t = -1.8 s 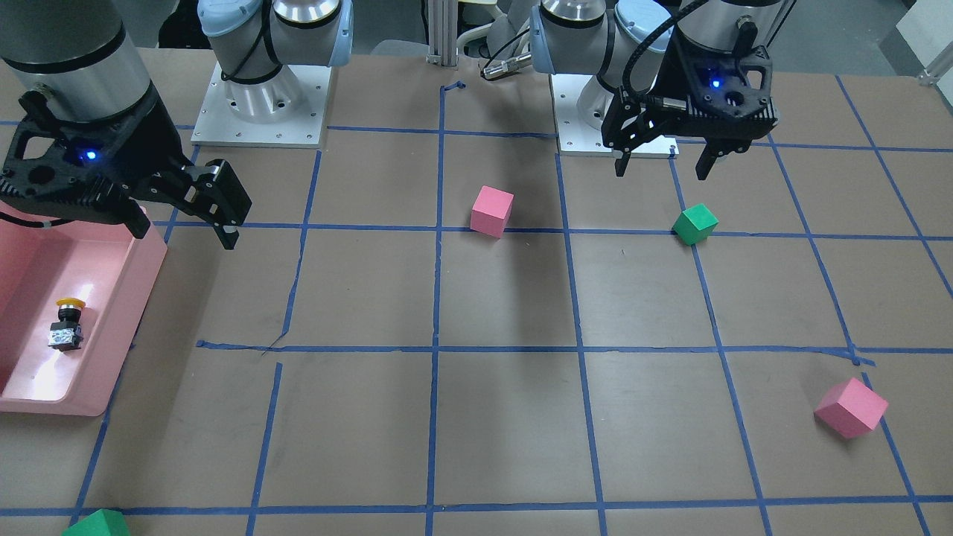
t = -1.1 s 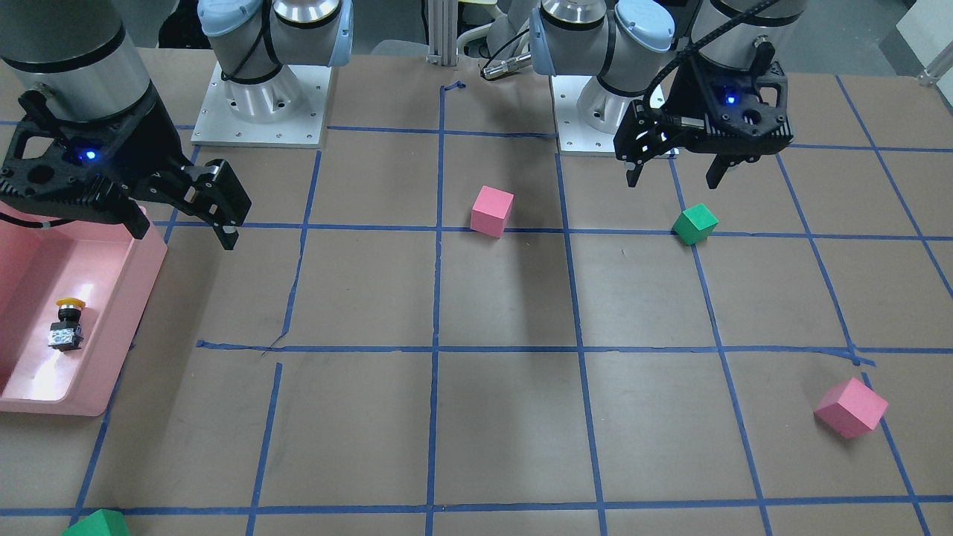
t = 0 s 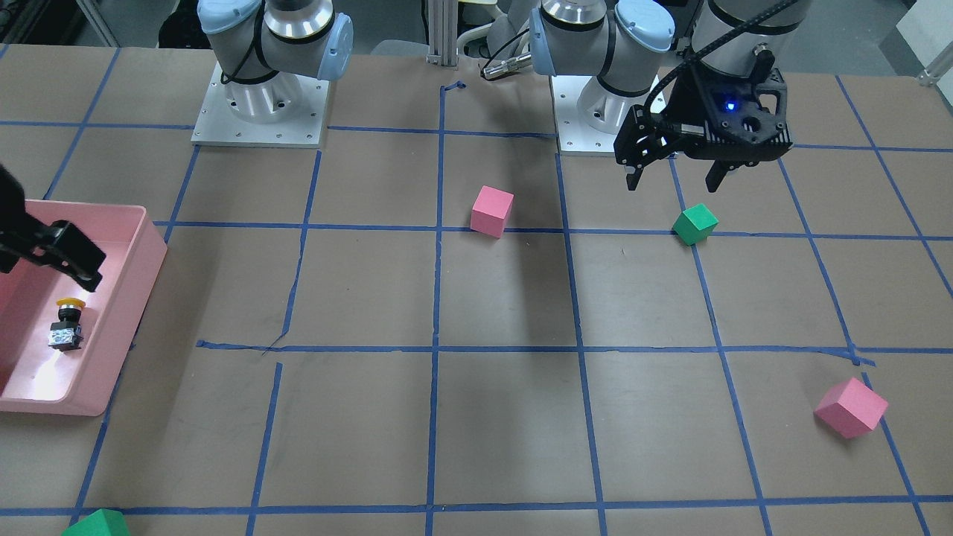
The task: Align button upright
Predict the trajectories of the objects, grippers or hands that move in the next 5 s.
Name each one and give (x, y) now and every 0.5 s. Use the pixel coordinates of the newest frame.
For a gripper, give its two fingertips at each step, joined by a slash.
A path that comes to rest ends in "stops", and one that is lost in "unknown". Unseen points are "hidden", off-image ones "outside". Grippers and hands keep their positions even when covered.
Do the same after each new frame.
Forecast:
robot's right gripper: (95, 285)/(18, 268) (66, 318)/(0, 303) (68, 315)/(7, 303) (71, 313)/(10, 305) (68, 319)/(7, 317) (66, 325)/(4, 329) (75, 333)/(13, 343) (77, 333)/(16, 343) (80, 335)/(21, 342) (86, 337)/(29, 343) (87, 340)/(31, 346)

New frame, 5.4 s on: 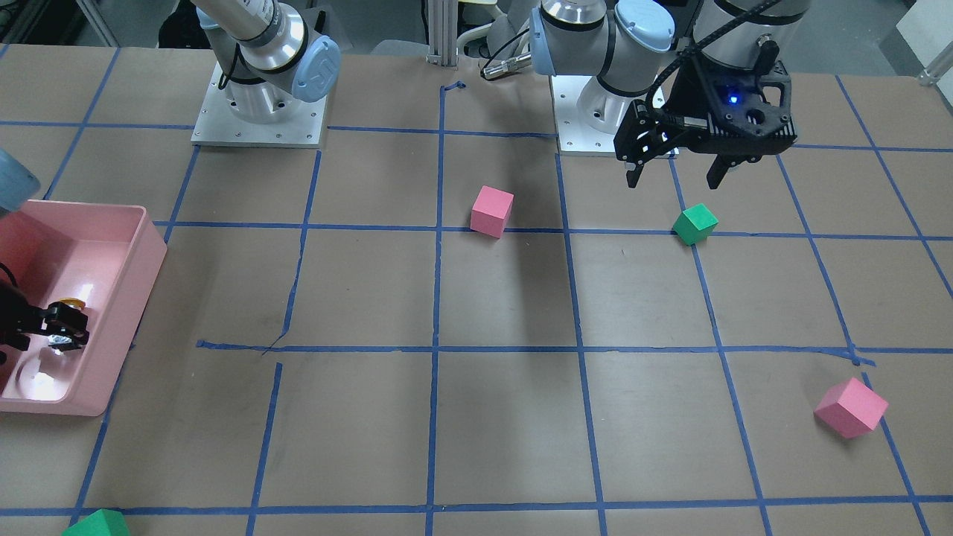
yellow-capped push button: (66, 325) (60, 324) (53, 323) (39, 318) (34, 311) (122, 317) (211, 324) hidden hidden hidden hidden
robot's left gripper: (708, 177)/(634, 178) (687, 175)/(615, 172) (685, 177)/(612, 173) (689, 174)/(614, 169) (690, 173)/(616, 169) (691, 172)/(616, 168) (691, 171)/(617, 167) (691, 171)/(616, 167) (689, 173)/(615, 168) (692, 186)/(617, 180) (693, 222)/(617, 215)
robot's right gripper: (88, 340)/(32, 346) (78, 341)/(42, 344) (68, 341)/(43, 344) (56, 340)/(29, 342) (27, 328)/outside (43, 329)/(12, 328) (214, 347)/(183, 345) (379, 358)/(351, 361) (447, 352)/(422, 357) (461, 361)/(437, 367) (459, 358)/(435, 363)

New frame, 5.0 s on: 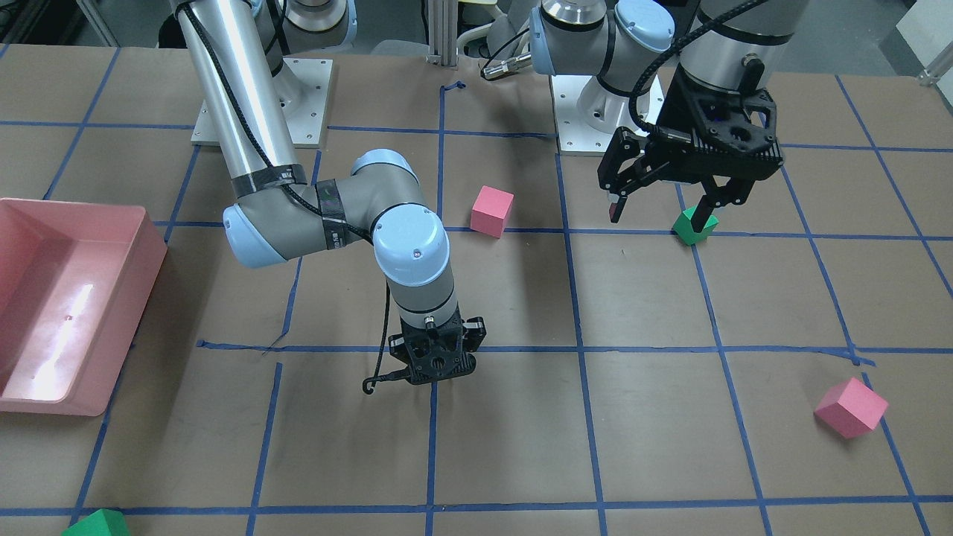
robot's left gripper: (693, 221)/(617, 213) (689, 224)/(613, 216) (673, 219)/(600, 215) (667, 218)/(596, 218) (629, 230)/(559, 230) (577, 265)/(511, 262) (524, 288)/(463, 289) (491, 309)/(436, 313) (483, 325)/(432, 329) (479, 328)/(435, 332) (459, 328)/(435, 329)
robot's right gripper: (459, 358)/(436, 364) (462, 352)/(438, 357) (464, 349)/(441, 355) (478, 344)/(424, 358) (367, 304)/(302, 313) (252, 229)/(175, 229) (215, 194)/(128, 191) (201, 187)/(112, 182) (194, 180)/(102, 175) (191, 191)/(98, 186) (196, 204)/(104, 201)

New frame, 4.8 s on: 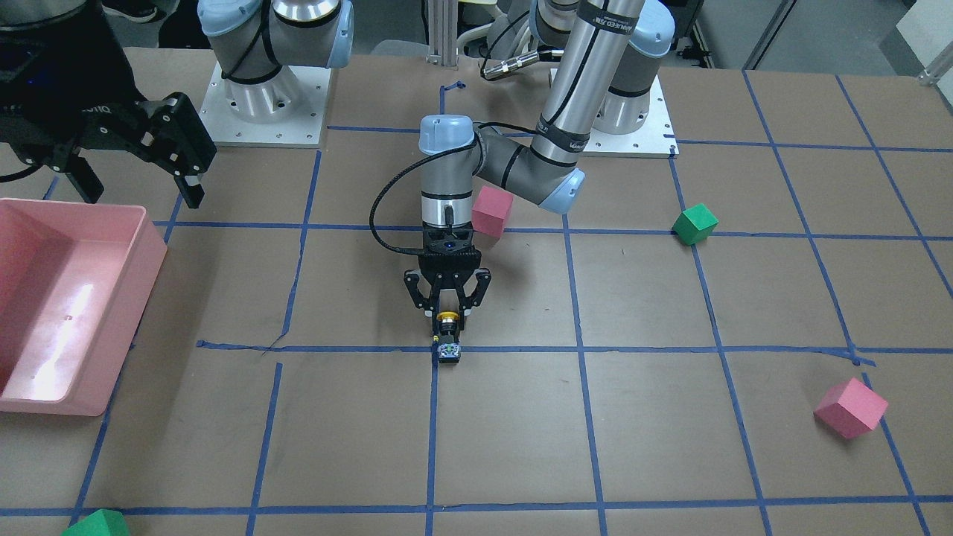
yellow-capped push button: (448, 338) (447, 356) (439, 356) (416, 323) (419, 327) (423, 333) (427, 338) (430, 340) stops
robot's left gripper: (464, 328)/(437, 329) (460, 343)/(435, 344) (450, 339)/(426, 347) (416, 303)/(405, 323) (432, 313)/(427, 337) (425, 319)/(420, 343) (425, 323)/(420, 347) (444, 321)/(436, 363) (486, 312)/(461, 359) (557, 271)/(502, 288) (626, 224)/(556, 219)
robot's right gripper: (194, 201)/(101, 197) (201, 212)/(109, 209) (206, 214)/(116, 211) (224, 218)/(137, 218) (225, 213)/(139, 214) (199, 205)/(110, 198) (213, 206)/(125, 201) (215, 207)/(127, 202) (214, 206)/(127, 202) (224, 196)/(135, 194) (244, 180)/(152, 180)

